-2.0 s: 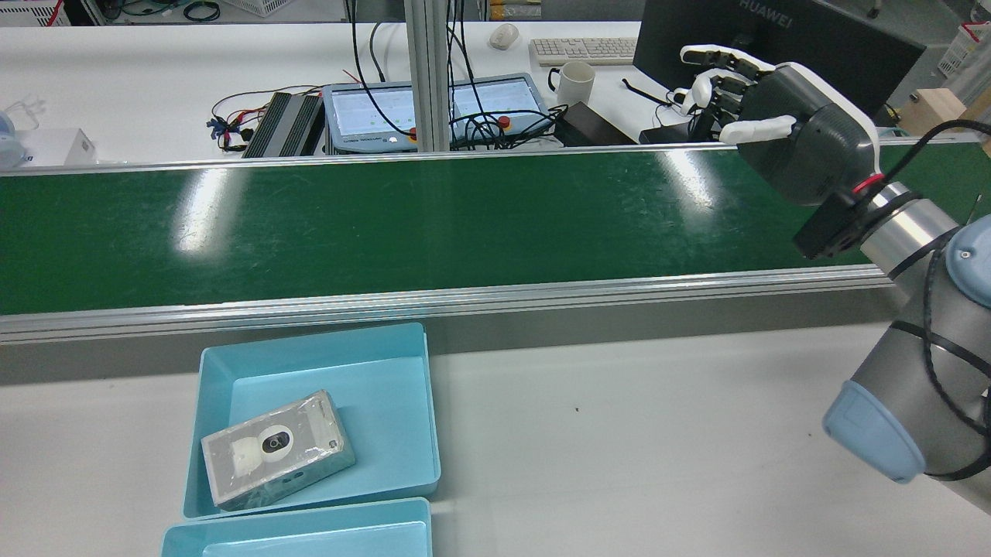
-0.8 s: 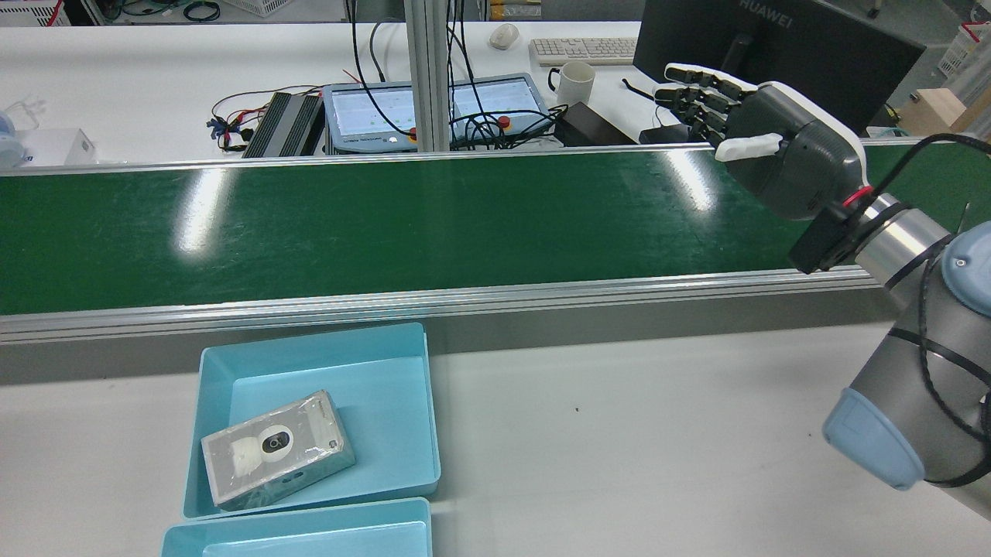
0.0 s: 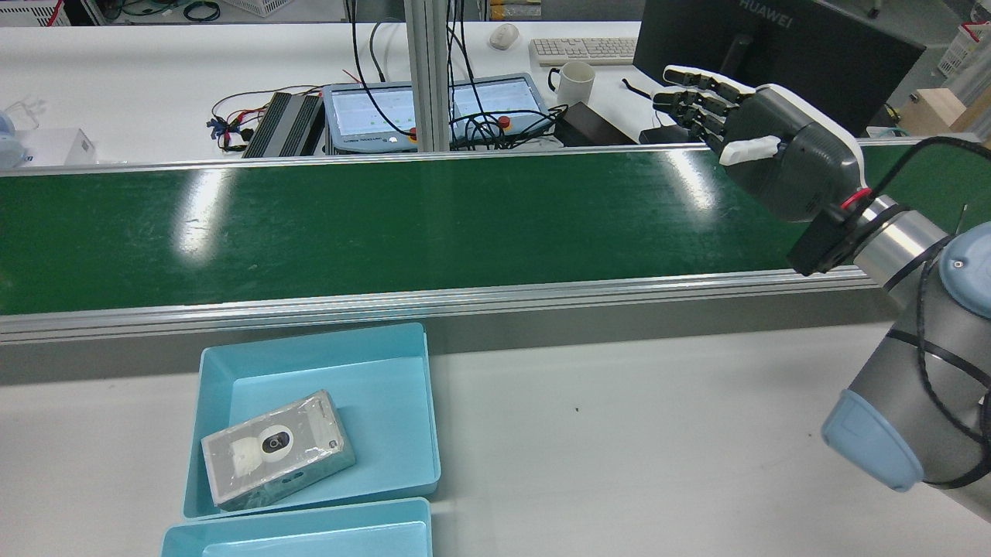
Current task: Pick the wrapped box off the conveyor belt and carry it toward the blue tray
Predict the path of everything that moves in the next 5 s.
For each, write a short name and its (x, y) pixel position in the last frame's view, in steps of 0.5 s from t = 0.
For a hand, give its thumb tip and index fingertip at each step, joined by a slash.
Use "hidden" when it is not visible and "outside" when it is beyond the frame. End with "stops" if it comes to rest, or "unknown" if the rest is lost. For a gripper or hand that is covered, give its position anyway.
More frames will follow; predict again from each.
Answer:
plastic-wrapped white box: hidden hidden hidden (8, 217) (12, 212) (22, 202) (38, 193) (54, 189) (86, 186) (117, 184) (134, 183)
five-fingered robot hand: (722, 156)/(666, 73) (719, 162)/(664, 74) (717, 162)/(663, 75) (714, 162)/(662, 76) (713, 161)/(661, 76) (714, 161)/(661, 77) (716, 161)/(661, 77) (708, 160)/(658, 80) (664, 170)/(621, 97) (621, 181)/(584, 114) (619, 186)/(579, 117)

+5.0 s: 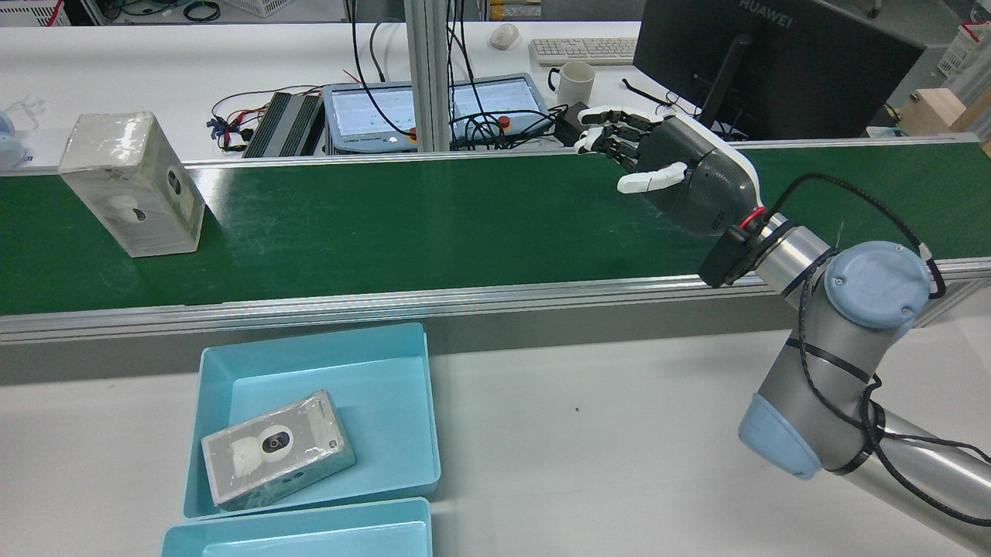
plastic-wrapped white box: (135, 183) (171, 181) (201, 179) (232, 178) (261, 176) (288, 175) (328, 173) (346, 173) (375, 173) (411, 171) (442, 171)
five-fingered robot hand: (619, 186)/(579, 118) (631, 195)/(567, 119) (609, 180)/(555, 104) (586, 165)/(543, 88) (559, 160)/(526, 83) (524, 176)/(499, 100) (511, 181)/(491, 105) (511, 181)/(491, 105) (501, 185)/(483, 107) (480, 192)/(470, 111) (438, 202)/(455, 126)

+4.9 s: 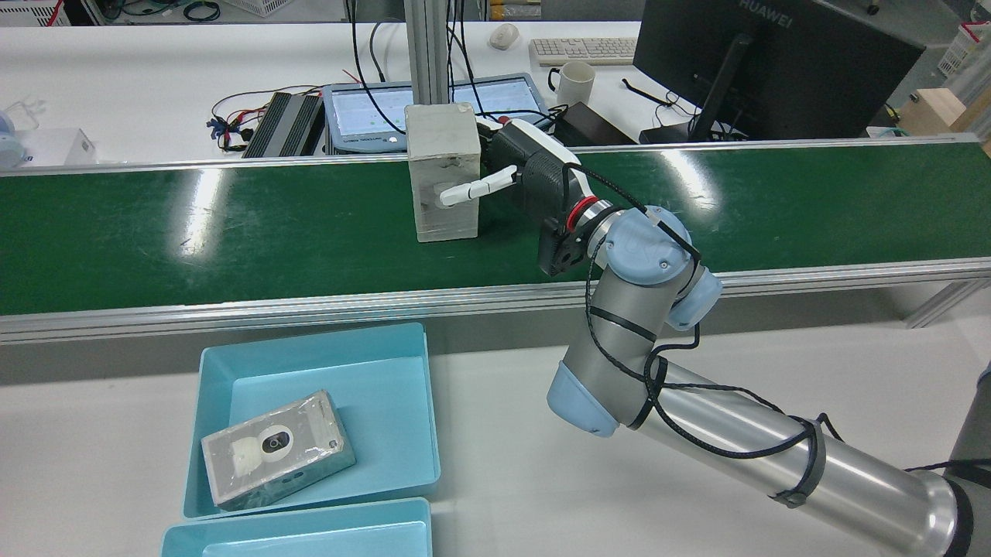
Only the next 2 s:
plastic-wrapped white box: (444, 170) (432, 175) (432, 163) (388, 222) (343, 310)
five-fingered robot hand: (441, 200)/(458, 124) (423, 213)/(439, 134) (427, 159)/(438, 114) (382, 197)/(390, 155) (341, 325)/(327, 231)

